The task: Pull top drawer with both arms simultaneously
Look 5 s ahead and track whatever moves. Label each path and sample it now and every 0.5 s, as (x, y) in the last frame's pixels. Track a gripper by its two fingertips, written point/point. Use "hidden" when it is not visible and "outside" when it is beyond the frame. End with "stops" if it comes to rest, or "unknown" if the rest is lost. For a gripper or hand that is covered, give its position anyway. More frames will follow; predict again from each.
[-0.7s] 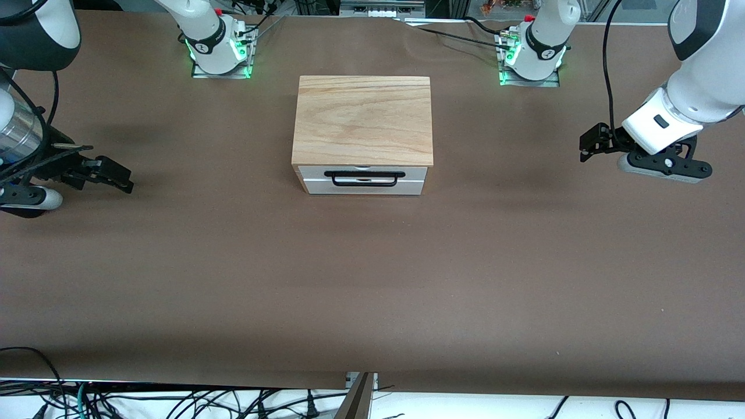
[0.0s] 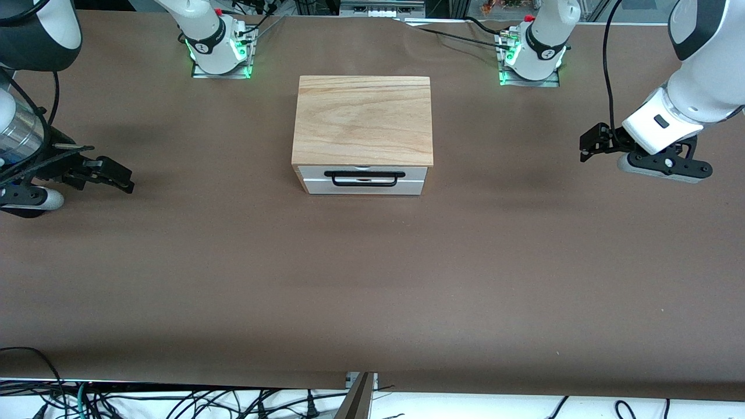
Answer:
robot's left gripper: (582, 158)/(626, 165) (582, 158)/(626, 165) (582, 158)/(626, 165) (582, 158)/(626, 165) (582, 157)/(625, 165) (530, 160)/(566, 171) (448, 175)/(472, 187) (392, 175)/(402, 190) (388, 182)/(392, 196) (386, 178)/(388, 184) (387, 178)/(388, 182)
robot's right gripper: (85, 186)/(129, 189) (85, 186)/(129, 189) (85, 186)/(129, 189) (85, 186)/(129, 189) (122, 194)/(161, 196) (201, 201)/(229, 201) (249, 215)/(261, 214) (286, 212)/(288, 205) (324, 201)/(322, 192) (336, 190)/(333, 179) (343, 181)/(340, 170)

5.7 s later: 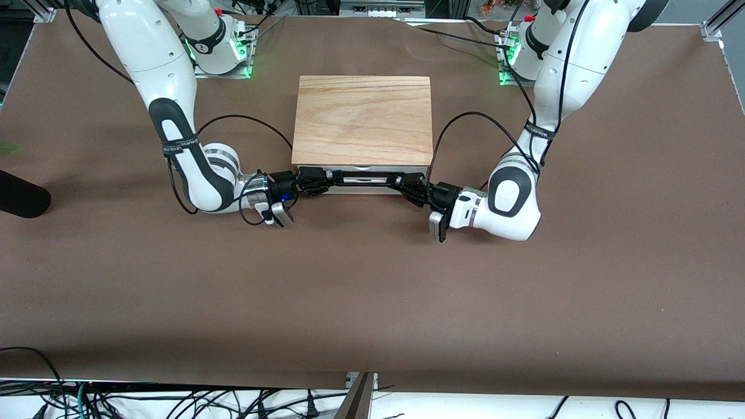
white-fronted wooden drawer with black handle: (362, 134) (362, 135) (362, 143) (362, 154) (361, 161) (361, 167) stops
robot's left gripper: (387, 179)/(388, 182) (386, 181)/(387, 185) (385, 190)/(386, 194) (384, 202)/(386, 205) (384, 211)/(385, 214) (384, 214)/(386, 217) (383, 224)/(386, 235) (396, 232)/(402, 247) (427, 232)/(441, 252) (499, 217)/(528, 241) (564, 185)/(607, 205)
robot's right gripper: (344, 178)/(343, 173) (344, 180)/(342, 175) (343, 189)/(341, 184) (341, 201)/(340, 196) (339, 211)/(338, 209) (339, 215)/(338, 212) (337, 220)/(337, 218) (319, 241)/(315, 232) (298, 256)/(306, 257) (235, 258)/(260, 257) (133, 228)/(173, 224)

